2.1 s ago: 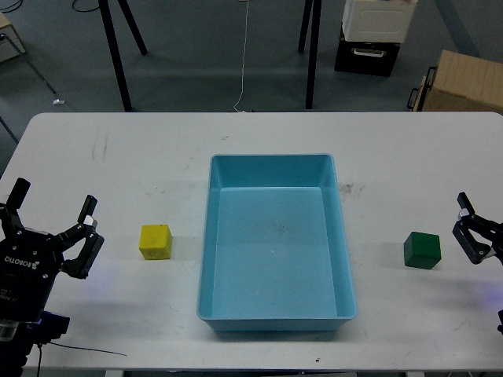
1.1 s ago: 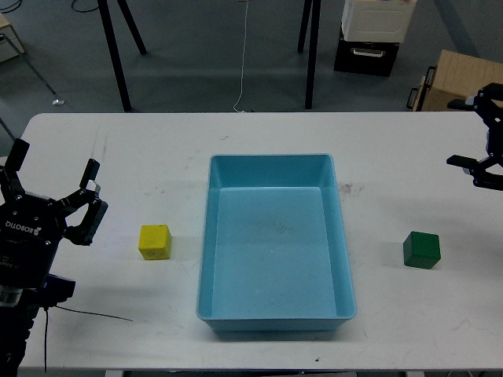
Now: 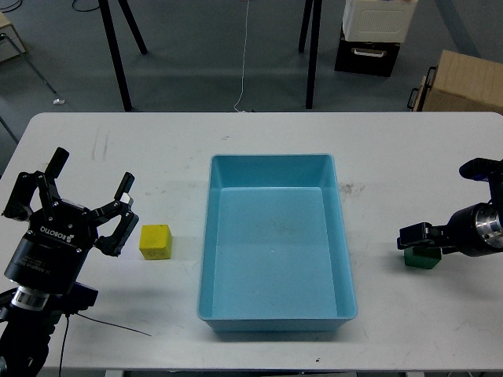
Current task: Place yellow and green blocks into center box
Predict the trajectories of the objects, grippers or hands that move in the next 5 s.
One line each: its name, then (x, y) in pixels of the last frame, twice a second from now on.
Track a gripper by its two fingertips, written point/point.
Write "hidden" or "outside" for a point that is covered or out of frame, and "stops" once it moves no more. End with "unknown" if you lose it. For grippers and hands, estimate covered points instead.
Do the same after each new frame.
green block: (422, 251) (370, 232) (303, 206) (281, 234) stops
robot's left gripper: (69, 152)/(130, 176) (87, 157)/(145, 184) (96, 159)/(153, 186) (96, 160)/(153, 187) (98, 159)/(155, 186) (101, 155)/(158, 184) (61, 133)/(123, 156) outside (42, 33)/(47, 98) (174, 160)/(124, 164) (147, 221)/(97, 210)
robot's right gripper: (403, 236)/(444, 242) (400, 255)/(400, 255) (303, 177)/(306, 178) (271, 203)/(308, 213) (292, 61)/(303, 111) outside/(469, 57) outside/(475, 176) outside/(488, 177) outside/(464, 184) outside/(464, 185) outside/(463, 196)

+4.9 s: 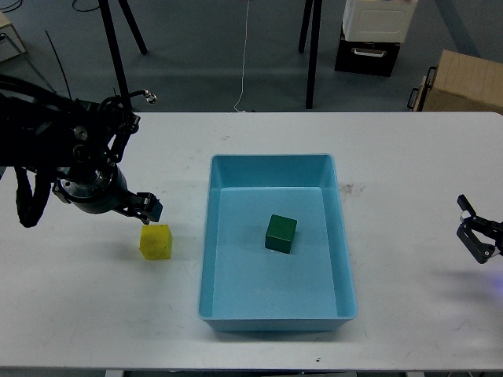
yellow block: (156, 242) (156, 242) (156, 242) (170, 245) (169, 200) (217, 138) (265, 206) (237, 227) stops
robot's left gripper: (144, 217)/(94, 206) (168, 230)/(121, 223) (178, 235)/(132, 234) (172, 246)/(166, 245) (162, 204)/(162, 204) (269, 156)/(266, 155) (290, 196)/(241, 190) (279, 72)/(230, 94) outside/(145, 9) outside outside/(9, 166)
robot's right gripper: outside/(464, 196) outside/(462, 201) outside/(461, 204) outside/(462, 207) outside/(462, 208) outside/(463, 208) outside/(464, 216) outside/(463, 205) outside/(461, 177) outside/(459, 173) (495, 177)/(441, 192)

